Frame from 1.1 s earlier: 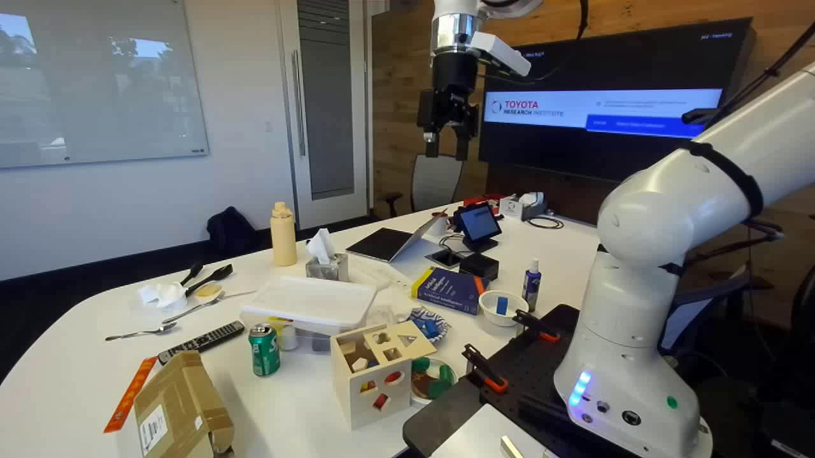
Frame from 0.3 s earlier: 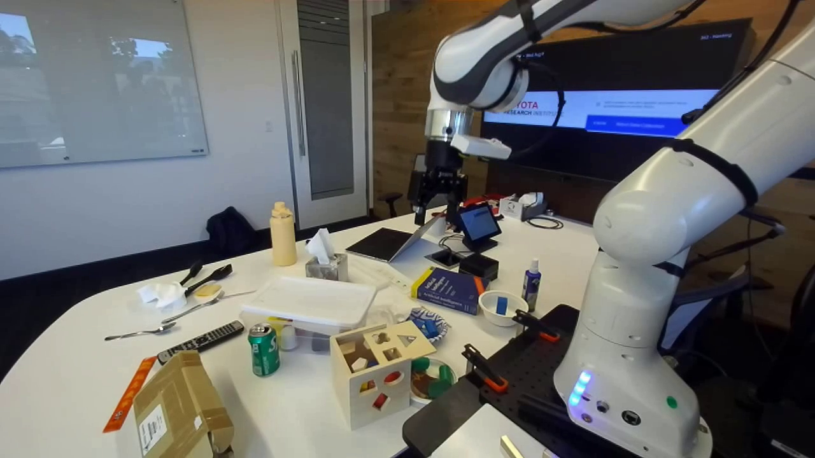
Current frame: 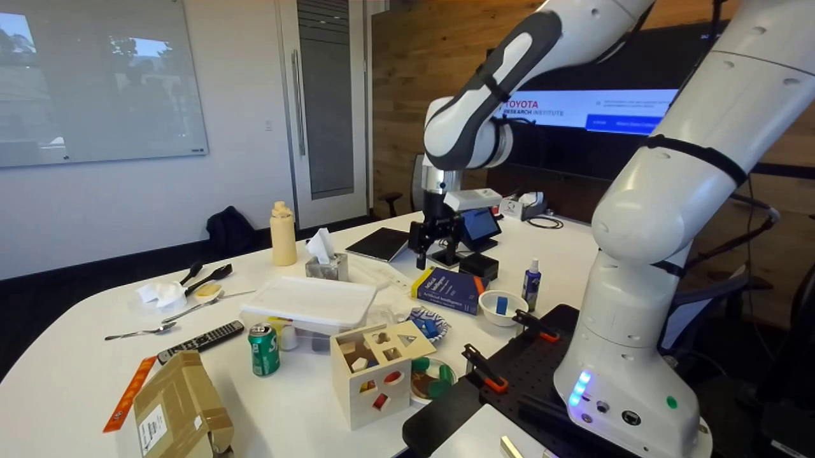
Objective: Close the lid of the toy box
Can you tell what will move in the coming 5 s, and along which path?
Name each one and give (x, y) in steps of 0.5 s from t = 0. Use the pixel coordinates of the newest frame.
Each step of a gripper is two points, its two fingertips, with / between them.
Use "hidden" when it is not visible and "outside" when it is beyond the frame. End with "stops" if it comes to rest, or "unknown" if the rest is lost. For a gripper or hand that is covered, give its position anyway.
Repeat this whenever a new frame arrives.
wooden toy box lid with shape holes: (400, 341) (400, 341) (399, 341) (397, 342) (395, 342) (388, 344) (379, 346) (368, 349) (361, 350) stops
gripper: (448, 260)/(421, 268) (461, 299)/(436, 311) (471, 320)/(446, 332) (465, 335)/(439, 345) (456, 338)/(430, 347) (446, 338)/(420, 346) (438, 340)/(412, 348) (428, 342)/(402, 350) (419, 342)/(393, 350) (416, 342)/(391, 350) (414, 337)/(389, 345)

